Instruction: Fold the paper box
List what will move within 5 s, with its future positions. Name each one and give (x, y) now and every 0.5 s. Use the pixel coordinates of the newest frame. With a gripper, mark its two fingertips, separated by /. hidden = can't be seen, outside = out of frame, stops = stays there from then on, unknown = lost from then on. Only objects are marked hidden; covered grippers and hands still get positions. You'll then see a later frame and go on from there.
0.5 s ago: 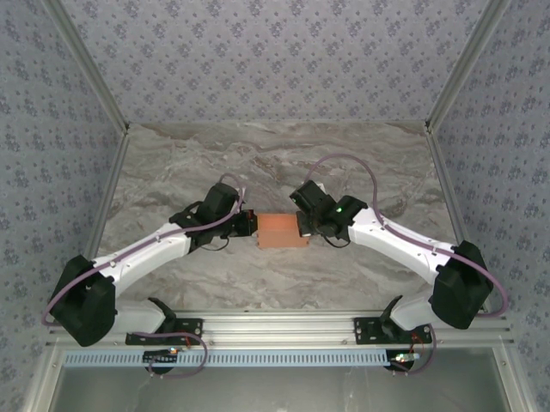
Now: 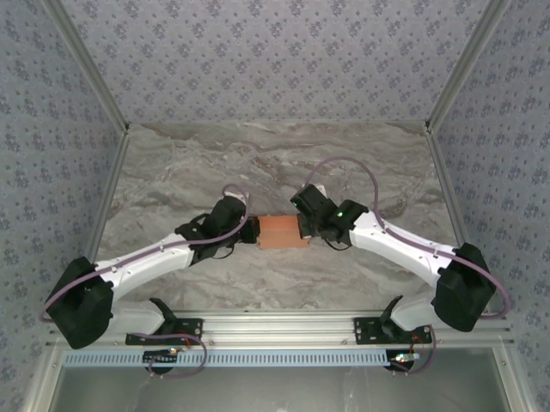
robot's left gripper: (257, 226)/(257, 226) (249, 230)/(259, 231) (246, 224)/(261, 225) (251, 222)/(265, 221) (254, 226)/(267, 226) (254, 226)/(267, 225) (254, 227)/(267, 227) (255, 227)/(267, 226) (249, 226)/(266, 226) (254, 232)/(264, 231) (261, 229)/(267, 228)
robot's right gripper: (311, 221)/(311, 221) (313, 226)/(313, 226) (313, 226)/(313, 226) (313, 226)/(313, 226) (307, 229)/(317, 227) (308, 217)/(323, 215) (310, 223)/(321, 223) (309, 222)/(318, 223) (307, 223)/(319, 224) (304, 227)/(315, 227) (305, 225)/(313, 225)

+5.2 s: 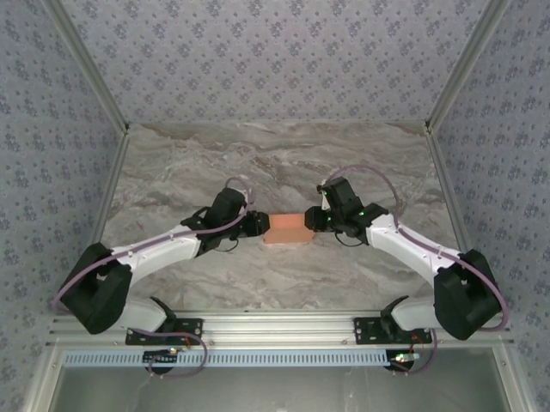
orange paper box: (288, 228) (287, 219) (287, 210) stops
robot's left gripper: (263, 223)/(269, 222) (263, 202)/(270, 201) (262, 214)/(272, 213) (260, 221)/(276, 221) (228, 199)/(248, 201) (179, 209)/(208, 208) (136, 215)/(168, 203) (147, 214)/(177, 207) (155, 203)/(184, 199) stops
robot's right gripper: (307, 219)/(314, 220) (306, 201)/(312, 201) (305, 215)/(312, 214) (303, 221)/(316, 218) (325, 205)/(348, 200) (362, 207)/(397, 205) (378, 212)/(411, 217) (371, 210)/(402, 214) (363, 197)/(394, 197) stops

